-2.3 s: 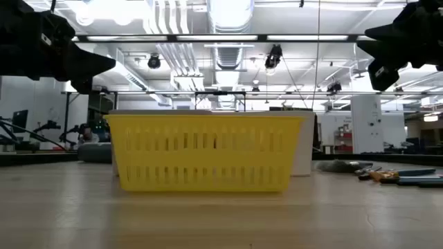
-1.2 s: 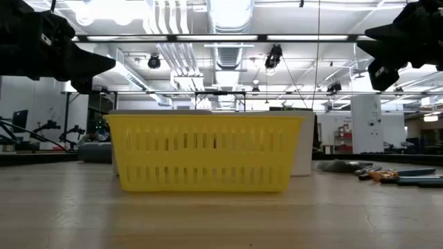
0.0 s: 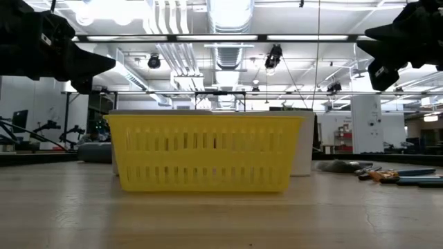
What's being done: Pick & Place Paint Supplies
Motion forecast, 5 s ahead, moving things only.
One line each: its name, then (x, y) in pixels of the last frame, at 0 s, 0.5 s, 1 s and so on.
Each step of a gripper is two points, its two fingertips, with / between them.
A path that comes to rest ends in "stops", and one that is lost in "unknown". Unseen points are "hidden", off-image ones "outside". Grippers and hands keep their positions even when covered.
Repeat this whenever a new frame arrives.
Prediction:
dark gray spray can: (101, 152) (101, 152) (101, 152) (101, 152) (101, 152) (101, 152) (101, 152) (101, 152) (101, 152) (94, 152) (86, 153)
robot's left gripper: (115, 65)/(115, 65) (115, 65)/(115, 65) (116, 65)/(116, 65) (110, 45)/(110, 45) (115, 52)/(116, 49) (126, 69)/(124, 63) (130, 104)/(127, 103) (136, 131)/(129, 133) (139, 139)/(130, 142) (133, 154)/(122, 159) (126, 160)/(121, 162)

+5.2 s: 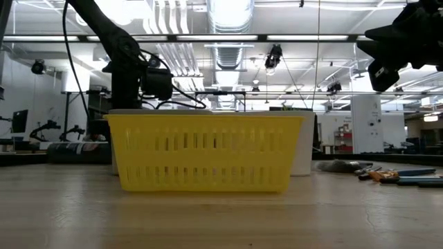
dark gray spray can: (82, 153) (84, 153) (86, 153) (85, 153) (84, 153) (85, 150) (111, 102) (134, 71) (150, 64) (161, 94) (172, 124)
robot's left gripper: (126, 160)/(122, 162) (135, 130)/(131, 132) (119, 136)/(114, 140) (107, 149)/(100, 154) (106, 152)/(102, 156) (110, 147)/(108, 149) (125, 100)/(136, 97) (145, 82)/(160, 75) (156, 77)/(174, 70) (162, 113)/(182, 109) (166, 149)/(186, 147)

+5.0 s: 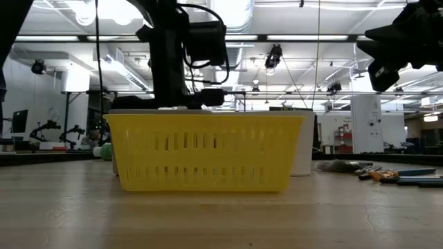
robot's left gripper: (166, 149)/(186, 147) (162, 157)/(182, 155) (155, 157)/(187, 155) (155, 157)/(189, 154) (162, 125)/(194, 117) (153, 84)/(179, 73) (106, 92)/(133, 89) (102, 112)/(124, 108) (118, 115)/(136, 107) (119, 116)/(134, 107) (124, 140)/(133, 128)

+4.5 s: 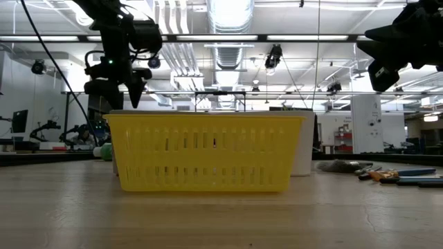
robot's left gripper: (119, 116)/(134, 107) (124, 140)/(133, 128) (123, 146)/(130, 136) (129, 154)/(137, 145) (127, 160)/(136, 153) (130, 159)/(136, 154) (130, 159)/(136, 154) (129, 159)/(138, 154) (128, 160)/(143, 154) stops

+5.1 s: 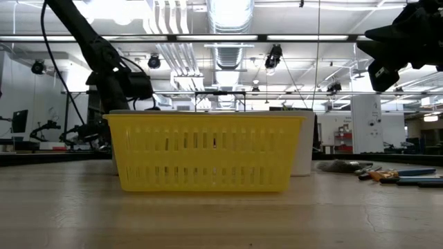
green paint bottle: hidden hidden (153, 97) (154, 92) (162, 99) (170, 110) (179, 121) hidden hidden hidden hidden
robot's left gripper: (125, 159)/(143, 153) (132, 143)/(149, 136) (146, 111)/(161, 100) (148, 102)/(166, 89) (166, 101)/(187, 89) (170, 124)/(197, 116) (168, 136)/(196, 129) (165, 138)/(198, 130) (164, 137)/(203, 126) (161, 108)/(192, 98) (152, 90)/(176, 80)

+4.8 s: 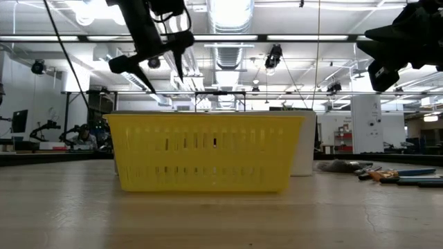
robot's left gripper: (155, 92)/(180, 82) (162, 88)/(180, 79) (149, 105)/(169, 95) (146, 128)/(159, 116) (160, 140)/(171, 131) (160, 149)/(171, 141) (152, 152)/(164, 145) (149, 153)/(162, 147) (144, 154)/(159, 149) (136, 155)/(157, 152) (138, 155)/(158, 152)

